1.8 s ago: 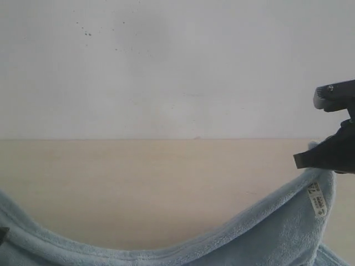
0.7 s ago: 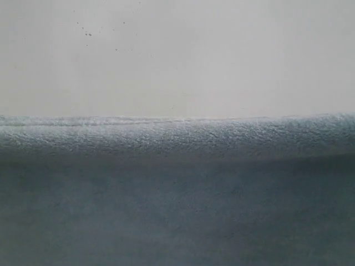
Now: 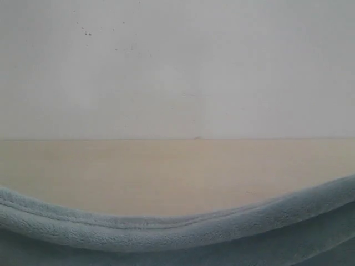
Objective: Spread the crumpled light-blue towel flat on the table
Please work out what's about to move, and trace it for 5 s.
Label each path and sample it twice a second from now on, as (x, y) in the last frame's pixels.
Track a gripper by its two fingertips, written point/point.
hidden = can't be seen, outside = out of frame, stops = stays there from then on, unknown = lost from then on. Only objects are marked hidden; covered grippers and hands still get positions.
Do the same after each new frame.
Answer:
light-blue towel: (177, 238) (177, 247) (177, 249) (177, 235) (177, 221) (177, 210) (177, 207) (175, 216) (176, 209) (175, 260) (174, 244)
robot's right gripper: outside (344, 152)/(346, 152) (300, 177)/(302, 176) (317, 157)/(319, 157) (342, 127)/(343, 127) outside outside outside outside outside (302, 120)/(309, 117)

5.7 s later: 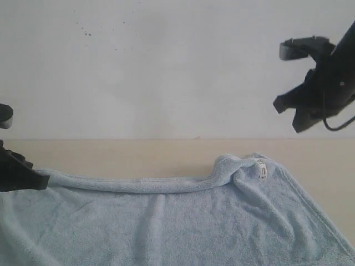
robot's left gripper: (14, 165)/(28, 169) (21, 171)/(31, 173) (18, 190)/(28, 192) (18, 190)/(28, 192) (26, 190)/(36, 191) outside/(2, 213) outside outside outside outside outside
robot's right gripper: (295, 130)/(296, 130) (330, 234)/(330, 234) (325, 248)/(325, 248) outside outside outside outside outside outside (333, 265)/(334, 265) (333, 264)/(333, 264)

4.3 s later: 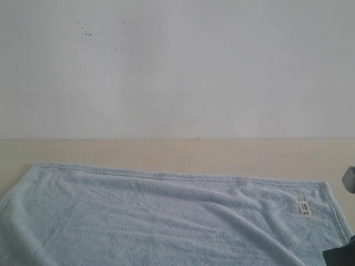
robot's right gripper: outside (333, 264)/(333, 264) (336, 248)/(336, 248) outside outside outside outside outside outside stops

